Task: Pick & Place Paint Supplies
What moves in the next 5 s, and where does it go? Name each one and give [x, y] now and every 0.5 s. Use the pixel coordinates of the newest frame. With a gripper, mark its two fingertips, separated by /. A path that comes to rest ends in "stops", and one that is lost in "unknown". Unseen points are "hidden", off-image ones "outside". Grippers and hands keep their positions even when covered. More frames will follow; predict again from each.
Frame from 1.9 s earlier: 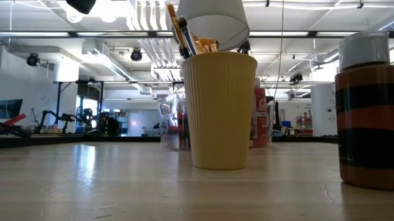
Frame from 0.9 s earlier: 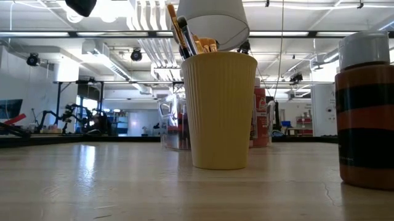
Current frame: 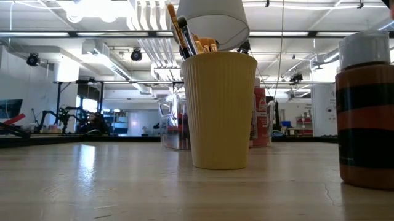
orange paint bottle with black stripes: [392, 9] hidden hidden hidden hidden hidden hidden [238, 0] [238, 0] [229, 1] [213, 1]

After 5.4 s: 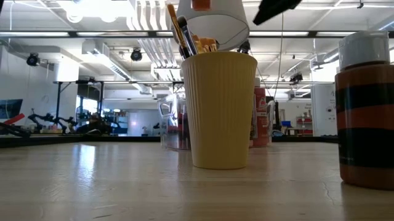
orange paint bottle with black stripes: [201, 2] [183, 5] [182, 29] [184, 53] [186, 77] [187, 91] [187, 100] [188, 108] [188, 115] [188, 120] [188, 120]
robot's left gripper: outside outside [180, 15]/[181, 12] [173, 50]/[173, 46] [182, 64]/[183, 61] [189, 83]/[191, 81] [188, 98]/[191, 98] [188, 101]/[191, 101] [188, 107]/[191, 107] stops
robot's right gripper: [259, 7]/[254, 21] [281, 53]/[278, 56] [299, 47]/[295, 59] [304, 37]/[297, 53] [304, 37]/[297, 55] [305, 37]/[297, 56] stops

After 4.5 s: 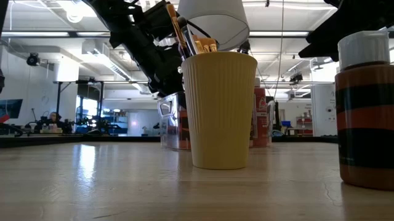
robot's left gripper: [187, 108]/[190, 107] [187, 108]/[190, 107] [188, 106]/[191, 106] [188, 106]/[190, 105] [186, 107]/[189, 106] [187, 106]/[190, 105] [188, 94]/[191, 92] [191, 68]/[193, 64] [185, 27]/[183, 18] outside outside
robot's right gripper: [305, 41]/[298, 56] [305, 40]/[298, 57] [305, 40]/[298, 57] [304, 42]/[298, 56] [304, 42]/[299, 55] [305, 41]/[298, 56] [305, 40]/[298, 57] [305, 26]/[294, 48] outside/[292, 22] outside/[311, 10] outside/[346, 10]

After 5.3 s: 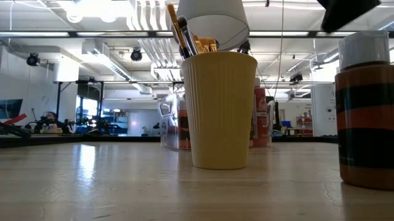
orange paint bottle with black stripes: [368, 111] [368, 111] [368, 111] [368, 111] [368, 111] [368, 111] [367, 111] [364, 110] [359, 85] [355, 43] [339, 22]
robot's right gripper: outside/[328, 26] outside outside outside/[361, 148] [373, 126]/[338, 136] [376, 167]/[342, 164] [369, 178]/[334, 174] [354, 181]/[333, 177] [350, 148]/[329, 149] [345, 99]/[322, 108] [329, 68]/[311, 81]

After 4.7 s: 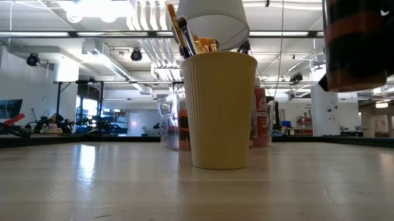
orange paint bottle with black stripes: [354, 26] [329, 20] [316, 11] [306, 11] [297, 11] [288, 10] [284, 7] [284, 7] [279, 6] [271, 4] hidden
robot's right gripper: [345, 80]/[322, 92] [316, 67]/[299, 79] [304, 45]/[287, 60] [285, 49]/[273, 61] [278, 51]/[268, 61] [268, 42]/[259, 53] [266, 34]/[257, 46] [267, 33]/[257, 46] [268, 29]/[255, 49] [331, 14]/[298, 52] [345, 71]/[314, 91]

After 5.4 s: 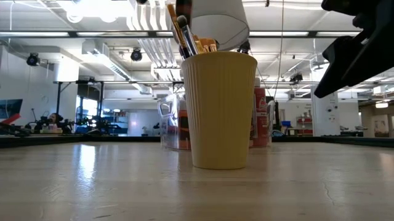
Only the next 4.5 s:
orange paint bottle with black stripes: [184, 4] [187, 43] [190, 66] [192, 83] [190, 97] [188, 104] [189, 91] [177, 48] [138, 31] [111, 55]
robot's left gripper: outside [186, 31]/[189, 26] [190, 54]/[193, 50] [198, 72]/[202, 69] [199, 90]/[203, 88] [200, 96]/[204, 93] [198, 90]/[203, 86] [188, 39]/[190, 33] [143, 7]/outside [114, 49]/[107, 40]
robot's right gripper: [341, 85]/[316, 98] [333, 86]/[315, 96] [327, 88]/[313, 95] [326, 89]/[313, 95] [324, 88]/[311, 95] [325, 88]/[310, 96] [327, 88]/[310, 96] [328, 88]/[309, 97] [328, 90]/[311, 97] [317, 88]/[306, 93]

